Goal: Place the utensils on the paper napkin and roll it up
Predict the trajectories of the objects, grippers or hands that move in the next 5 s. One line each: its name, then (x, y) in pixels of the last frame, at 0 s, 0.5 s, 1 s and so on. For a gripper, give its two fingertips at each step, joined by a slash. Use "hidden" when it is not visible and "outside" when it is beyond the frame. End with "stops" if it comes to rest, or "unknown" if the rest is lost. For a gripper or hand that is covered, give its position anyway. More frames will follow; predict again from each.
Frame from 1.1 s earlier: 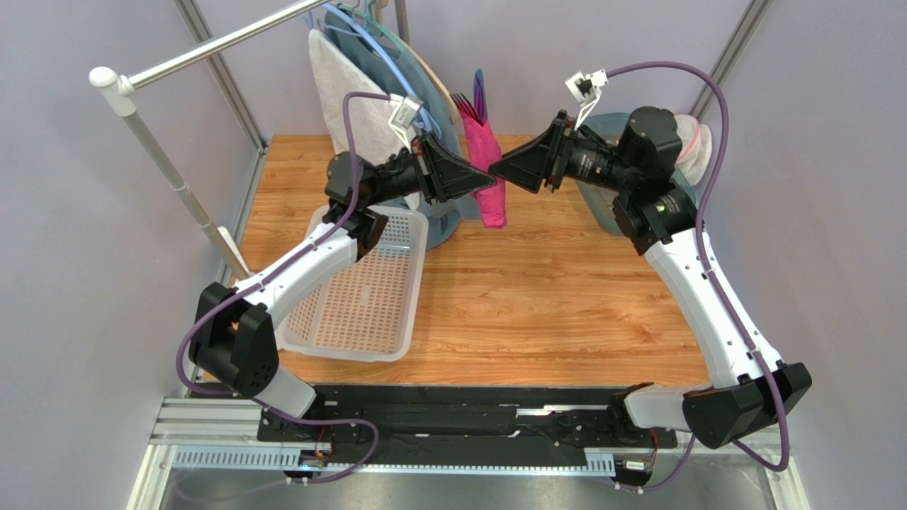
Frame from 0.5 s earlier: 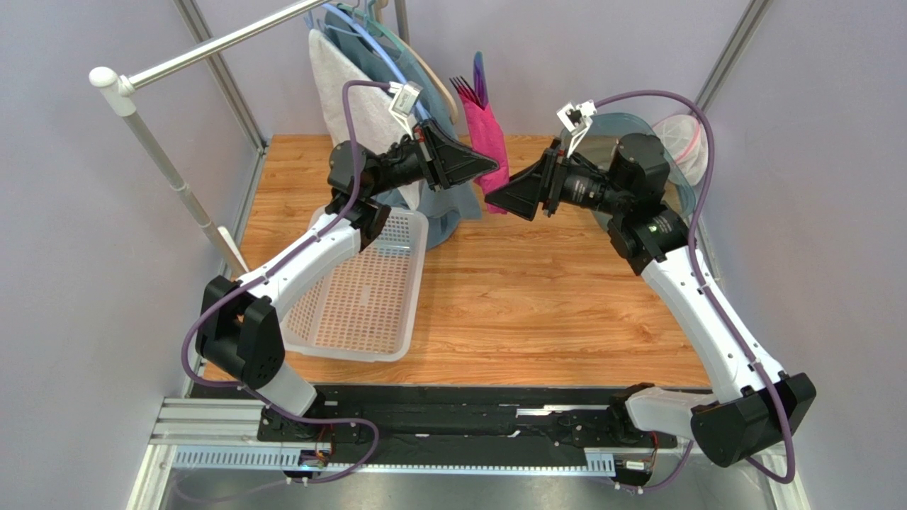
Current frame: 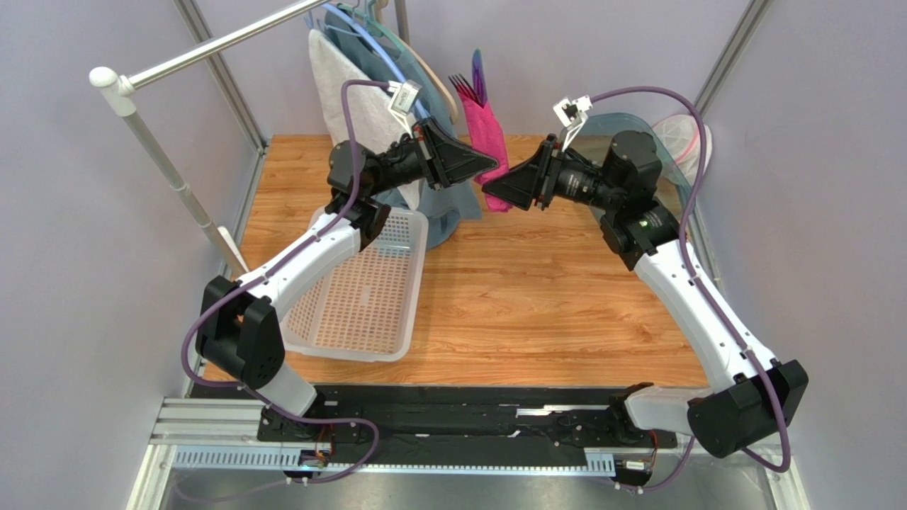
pink napkin roll with utensils: (485, 140) (483, 139) (510, 130) (566, 134) (602, 156) (605, 170) (598, 185) (594, 198) stops
robot's left gripper: (497, 158)/(497, 158) (497, 157)/(497, 157) (496, 160)/(498, 172) (493, 190)/(496, 212) (487, 203)/(491, 228) (481, 211)/(487, 236) (480, 214)/(486, 238) (482, 216)/(489, 238) (481, 214)/(488, 235) stops
robot's right gripper: (483, 185)/(489, 180) (486, 182)/(487, 181) (507, 176)/(508, 175) (566, 171)/(568, 171) (608, 189)/(609, 189) (612, 196)/(613, 196) (604, 210)/(605, 211) (596, 222)/(598, 223) (598, 221)/(603, 224) (598, 217)/(608, 222) (598, 213)/(613, 220)

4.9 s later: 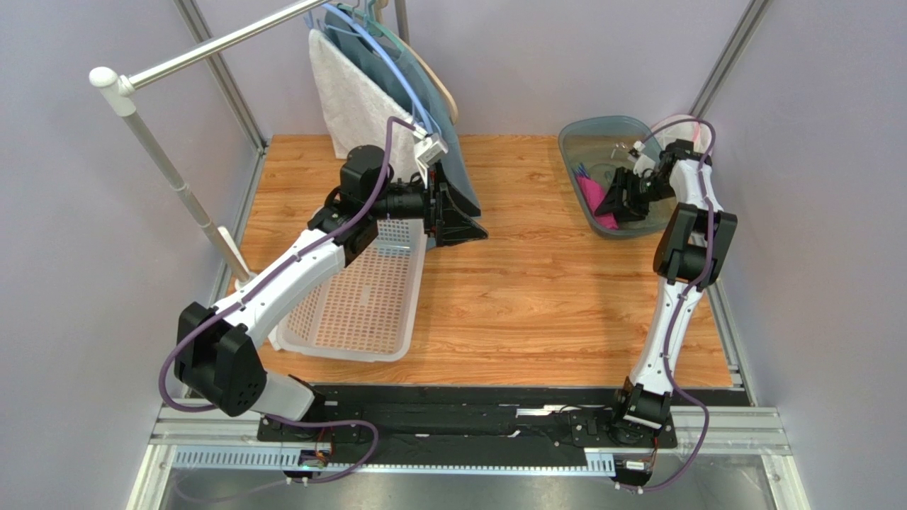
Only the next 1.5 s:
robot's left gripper: (480, 212)/(488, 233) (474, 204)/(484, 224) (456, 183)/(474, 200) (375, 215)/(406, 227)
robot's right gripper: (598, 215)/(611, 221) (603, 205)/(619, 211) (604, 174)/(630, 180) (571, 243)/(602, 242)

